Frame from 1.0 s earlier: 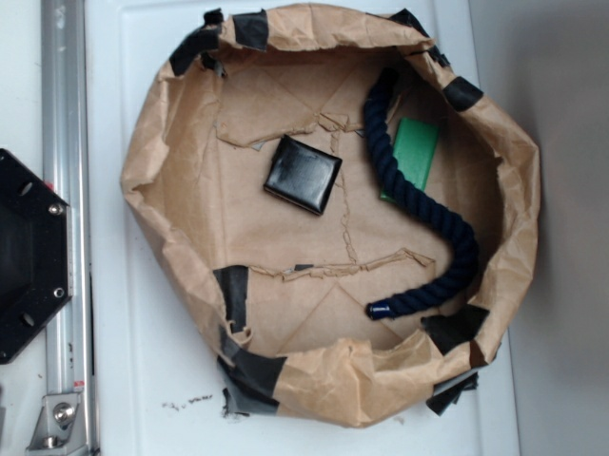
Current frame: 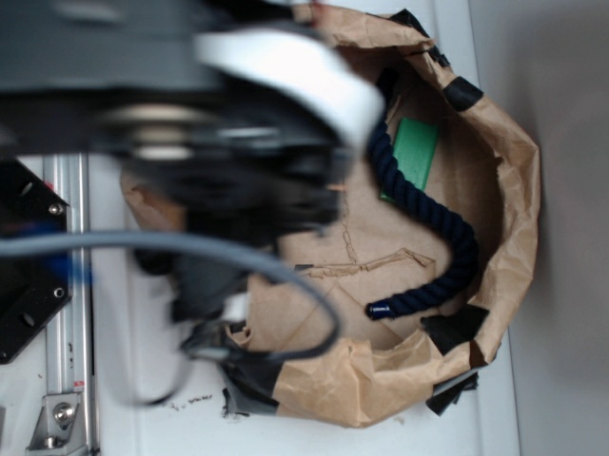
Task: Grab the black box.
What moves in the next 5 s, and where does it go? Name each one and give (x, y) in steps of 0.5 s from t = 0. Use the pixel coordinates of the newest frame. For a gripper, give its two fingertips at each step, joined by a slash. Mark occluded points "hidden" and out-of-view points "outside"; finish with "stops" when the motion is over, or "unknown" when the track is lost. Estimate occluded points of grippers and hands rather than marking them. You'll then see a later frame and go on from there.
black box: hidden hidden hidden hidden (325, 170) (341, 185) (344, 195) (344, 195) hidden hidden hidden
black gripper: (249, 128)/(238, 220) (344, 113)/(337, 191) (341, 119)/(336, 195) (271, 130)/(264, 200) (303, 116)/(288, 179) (315, 144)/(304, 207) (282, 141)/(270, 209) (276, 121)/(265, 195) (314, 135)/(305, 206) (341, 148)/(330, 216) (343, 149)/(314, 214)

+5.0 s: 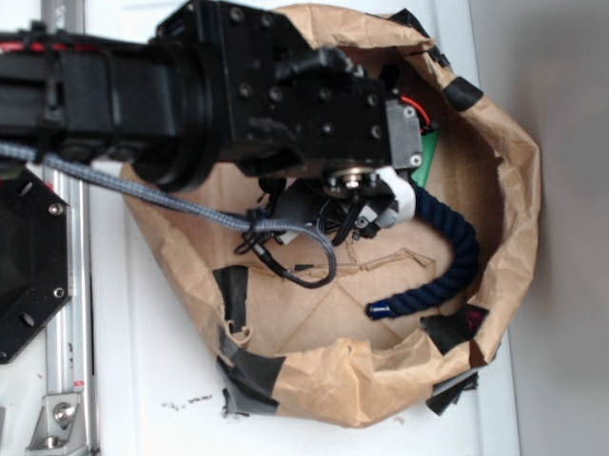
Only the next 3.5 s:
green block: (410, 162) (430, 164) (435, 165) (435, 165) (437, 163) (437, 161) stops
black gripper: (343, 149)/(314, 214) (378, 157)/(348, 215) (377, 157)/(347, 215) (351, 178)/(321, 236) (353, 200)/(325, 257) (343, 209)/(316, 266) (297, 188)/(268, 249) (293, 152)/(263, 223)

